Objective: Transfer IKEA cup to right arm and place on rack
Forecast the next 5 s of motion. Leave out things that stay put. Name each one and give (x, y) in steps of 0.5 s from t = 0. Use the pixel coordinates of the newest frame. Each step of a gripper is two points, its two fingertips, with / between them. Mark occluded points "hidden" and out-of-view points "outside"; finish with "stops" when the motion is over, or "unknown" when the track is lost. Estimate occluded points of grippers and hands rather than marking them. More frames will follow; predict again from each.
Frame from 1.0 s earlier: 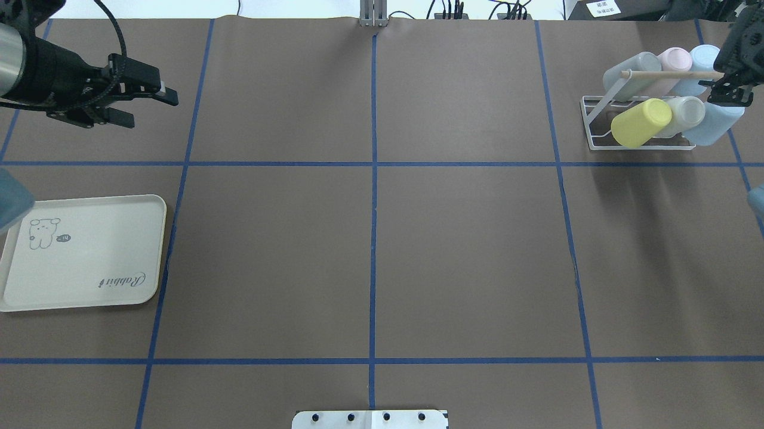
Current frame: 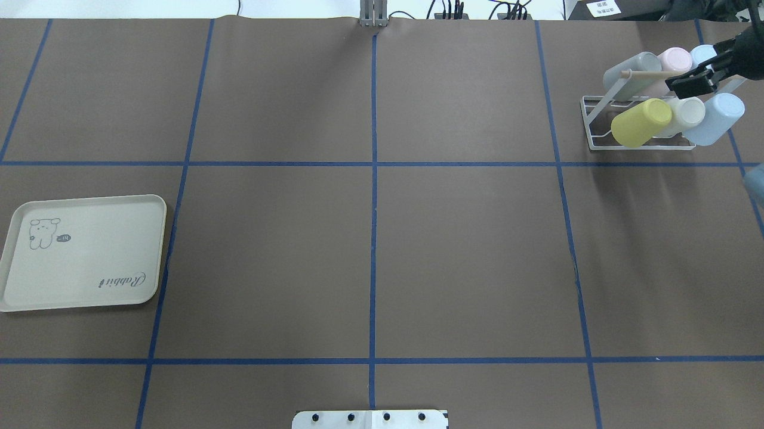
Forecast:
robot's right gripper: (669, 85)/(713, 52) (672, 89)/(718, 61) (721, 101)/outside outside outside outside outside outside outside outside outside

